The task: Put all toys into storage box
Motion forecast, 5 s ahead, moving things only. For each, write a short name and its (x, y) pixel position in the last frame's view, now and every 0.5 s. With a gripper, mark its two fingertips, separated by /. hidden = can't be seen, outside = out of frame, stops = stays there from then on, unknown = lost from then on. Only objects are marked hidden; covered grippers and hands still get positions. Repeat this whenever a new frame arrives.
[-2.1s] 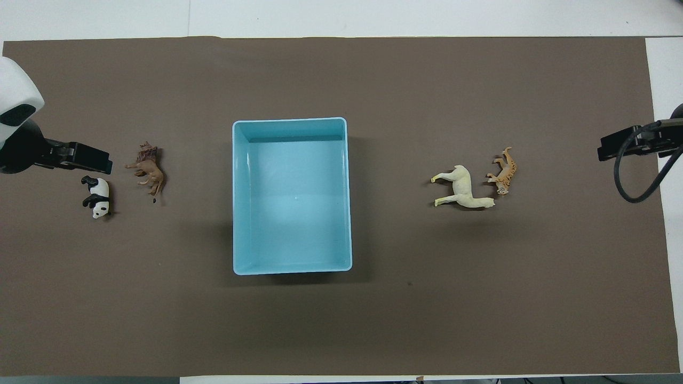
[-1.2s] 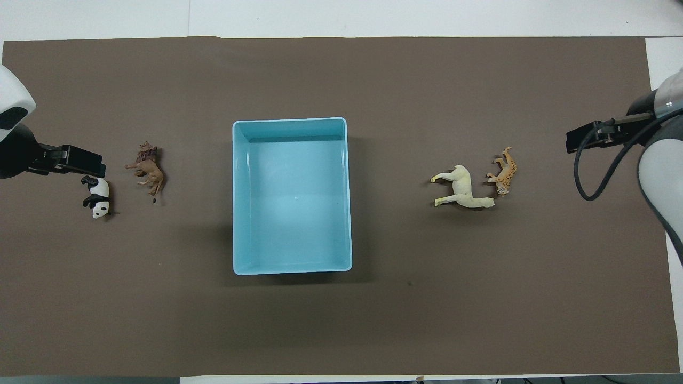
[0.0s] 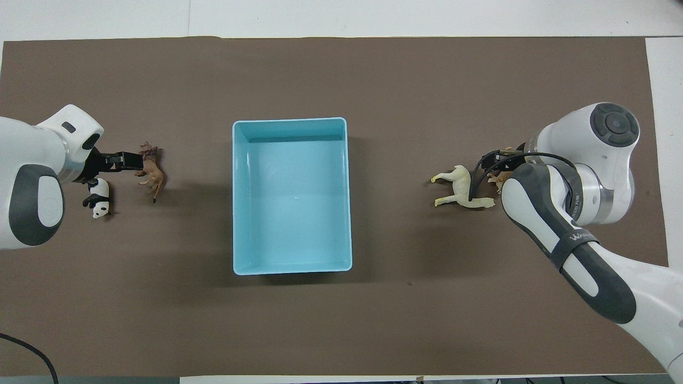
brown toy lion: (148, 170) (148, 170) (148, 170) (148, 169) (146, 167) (129, 145) (140, 146) (250, 172) (290, 204) stops
orange toy tiger: (504, 172) (502, 169) (505, 156) (462, 151) (374, 169) hidden (306, 242) stops
robot's left gripper: (137, 164)/(96, 168) (152, 168)/(114, 174) (162, 171)/(126, 177) (163, 171)/(139, 176) (159, 171)/(147, 173) (143, 150)/(130, 153) (154, 151)/(140, 156) (262, 175)/(248, 182) (300, 201)/(282, 210) (234, 168)/(194, 188) (104, 156)/(59, 166)
robot's right gripper: (524, 172)/(488, 168) (514, 175)/(492, 171) (511, 165)/(499, 162) (494, 134)/(479, 132) (382, 173)/(367, 171) (317, 211)/(293, 208) (370, 188)/(324, 183) (458, 143)/(414, 150) (484, 153)/(445, 162) (489, 171)/(452, 180) (483, 171)/(447, 180)

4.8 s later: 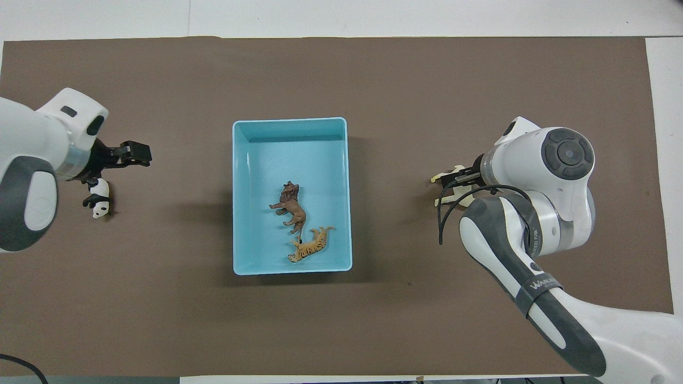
toy panda: (97, 197) (97, 197) (97, 197) (97, 197) (97, 197) (97, 197) (97, 197) (110, 189) (167, 168) (241, 180) (274, 181)
brown toy lion: (290, 207) (290, 207) (290, 207) (290, 207) (290, 207) (290, 208) (276, 205) stops
cream toy llama: (462, 189) (462, 189) (463, 186) (465, 170) (398, 170) (330, 186) (322, 199) stops
robot's left gripper: (148, 160)/(104, 172) (106, 167)/(61, 174) (98, 166)/(56, 169) (105, 170)/(65, 172) (105, 182)/(66, 185) (114, 191)/(78, 193) (110, 190)/(90, 191) (105, 178)/(84, 180) (153, 151)/(130, 158) (250, 169)/(229, 179) (281, 180)/(254, 194)
robot's right gripper: (486, 172)/(450, 181) (481, 173)/(445, 182) (471, 176)/(453, 180) (476, 165)/(456, 169) (424, 147)/(401, 147) (338, 173)/(314, 173) (354, 174)/(309, 175) (444, 138)/(397, 138) (577, 126)/(526, 129) (631, 149)/(578, 147) (640, 155)/(586, 152)

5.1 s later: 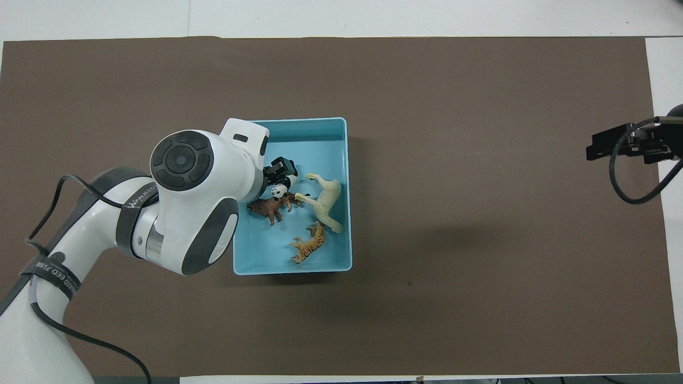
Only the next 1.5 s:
robot's left gripper: (281, 176)/(248, 194) (189, 162)/(146, 183) (125, 184)/(74, 188) (112, 178)/(59, 179)
robot's right gripper: (645, 157)/(590, 153) (653, 158)/(597, 154) (668, 156)/(609, 158) (665, 158)/(606, 160)

